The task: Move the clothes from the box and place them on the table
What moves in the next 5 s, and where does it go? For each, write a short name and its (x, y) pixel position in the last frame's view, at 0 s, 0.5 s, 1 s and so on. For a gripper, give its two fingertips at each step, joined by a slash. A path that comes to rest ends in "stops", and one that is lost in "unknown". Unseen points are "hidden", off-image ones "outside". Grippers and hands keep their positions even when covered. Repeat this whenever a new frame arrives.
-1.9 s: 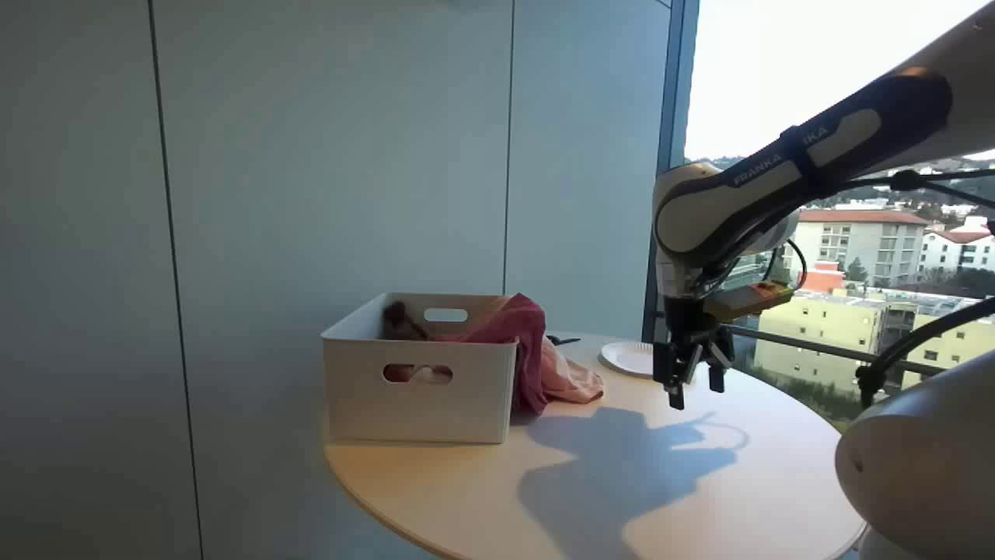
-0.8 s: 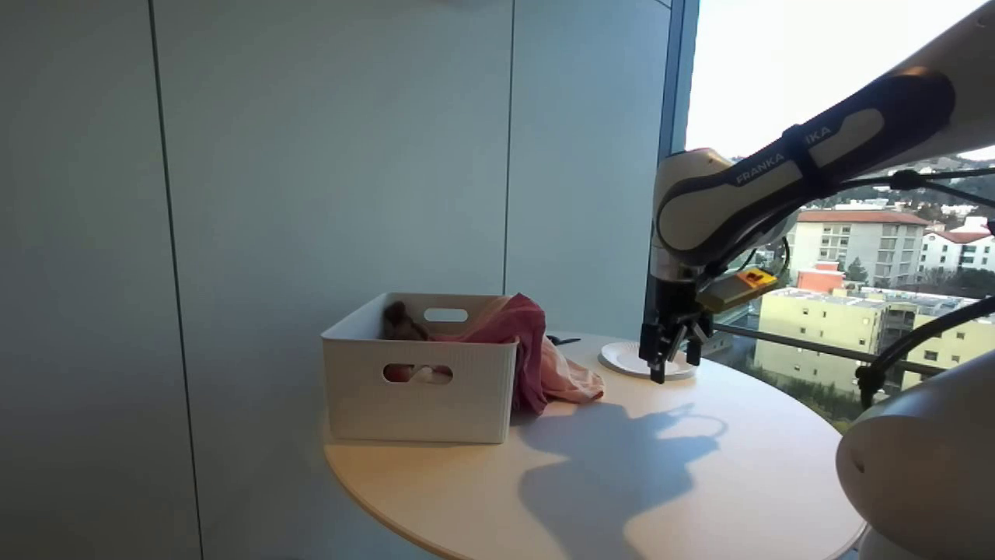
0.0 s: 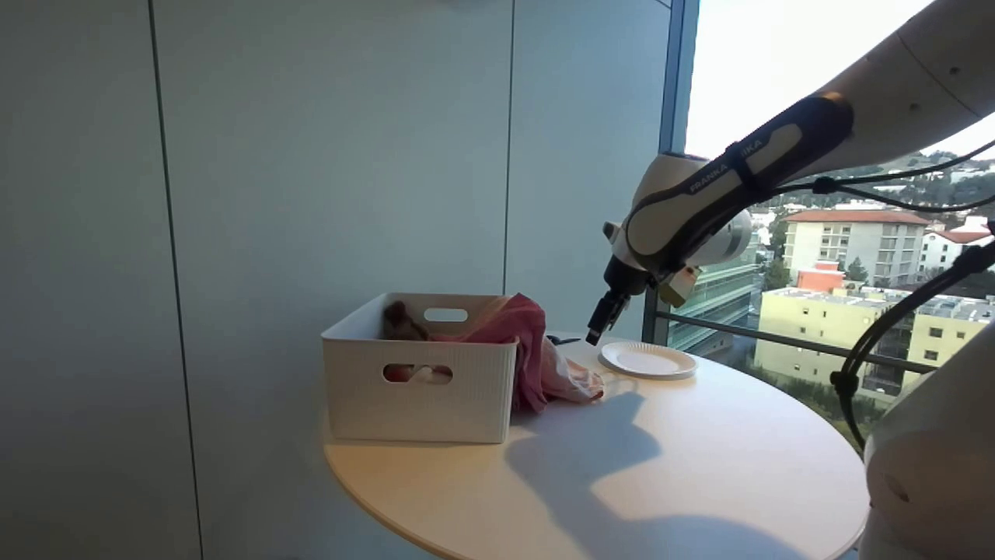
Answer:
gripper: (608, 322)/(592, 342) (550, 332)/(543, 351) (550, 347)/(550, 367) (541, 355)/(542, 363) (542, 356)/(542, 358) (542, 317)/(542, 319) (568, 220)/(568, 222) (597, 200)/(596, 201) (586, 289)/(587, 299) (567, 335)/(571, 345) (550, 334)/(552, 349)

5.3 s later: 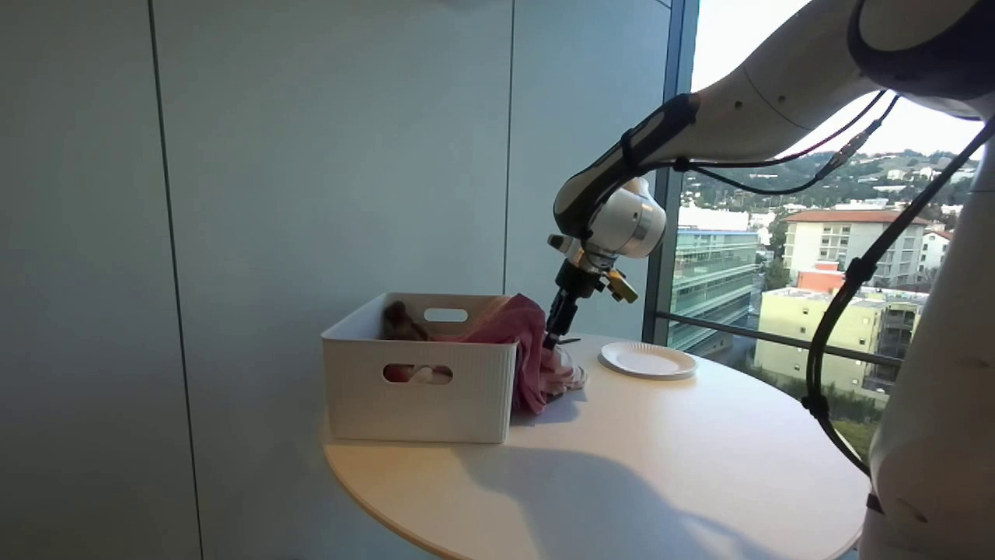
peach cloth: (538, 355) (538, 355) (538, 355) (538, 355) (538, 353) (537, 344) (537, 319) (540, 292) (551, 258) (580, 228) (633, 224)
gripper: (548, 332)/(548, 348) (540, 335)/(539, 350) (538, 351)/(538, 364) (538, 361)/(540, 368) (539, 363)/(539, 364) (534, 350)/(534, 350) (541, 312)/(541, 313) (551, 269)/(552, 270) (568, 218)/(568, 220) (597, 181)/(597, 183) (644, 151)/(643, 154)

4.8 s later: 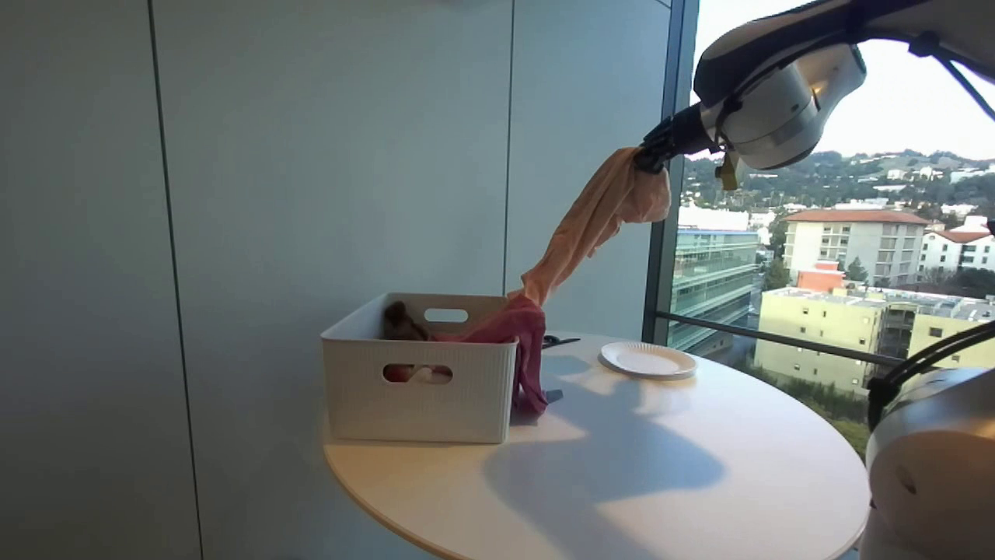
peach cloth: (603, 213) (649, 262) (638, 338) (631, 377) (630, 382) stops
gripper: (624, 162)/(623, 164) (661, 182)/(660, 184) (644, 276)/(644, 278) (635, 357)/(635, 358) (631, 361)/(625, 366) (631, 285)/(618, 295) (602, 256)/(601, 267) (554, 266)/(567, 270) (538, 320)/(550, 323) (527, 339)/(542, 341) (516, 345)/(531, 348)

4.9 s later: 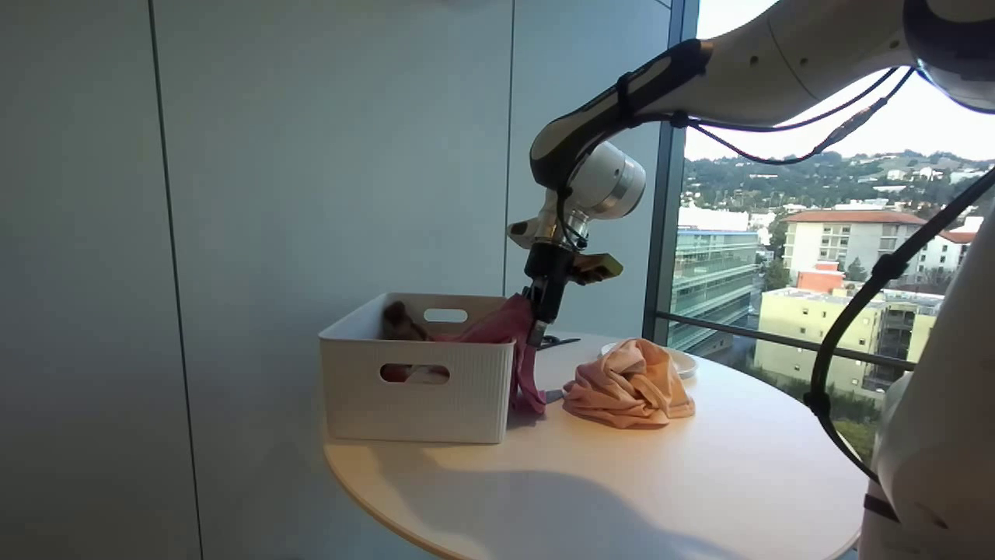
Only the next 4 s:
magenta shirt: (505, 345) (496, 348) (496, 348) (496, 344) (501, 331) (507, 318) (521, 304) (569, 310) (584, 360)
gripper: (519, 344)/(534, 346) (510, 350)/(519, 354) (510, 354)/(511, 354) (509, 346)/(510, 347) (512, 316)/(512, 317) (521, 276)/(520, 278) (556, 244)/(554, 247) (620, 232)/(616, 235) (676, 214)/(672, 218)

